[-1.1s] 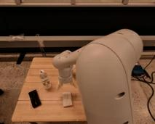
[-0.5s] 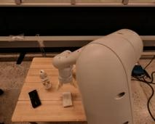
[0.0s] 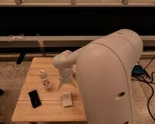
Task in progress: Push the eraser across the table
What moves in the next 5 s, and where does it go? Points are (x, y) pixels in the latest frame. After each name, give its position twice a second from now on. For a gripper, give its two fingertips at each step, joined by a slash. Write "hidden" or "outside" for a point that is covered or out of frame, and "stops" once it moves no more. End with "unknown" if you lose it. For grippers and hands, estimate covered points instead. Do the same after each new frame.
robot's right gripper: (59, 91)/(75, 88) (59, 91)/(75, 88) (59, 91)/(75, 88) (53, 97)/(70, 91) (42, 115)/(54, 106) (34, 122)/(36, 121) (30, 116)/(31, 115) (34, 111)/(35, 110) (34, 111)/(35, 110) (32, 107)/(33, 106) (32, 105)/(33, 104)

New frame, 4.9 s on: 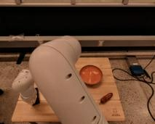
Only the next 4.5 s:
black rectangular eraser: (34, 96) hidden hidden hidden (34, 95) (34, 91) (33, 87) (32, 83) hidden hidden
robot's right gripper: (31, 105)/(32, 104) (34, 107)/(35, 106) (37, 110)/(38, 109) (36, 110)/(37, 109) (33, 107)/(34, 106) (33, 103)/(34, 102) (30, 98)/(31, 97) (29, 93)/(30, 93) (31, 89)/(31, 88) (31, 87)/(32, 86)

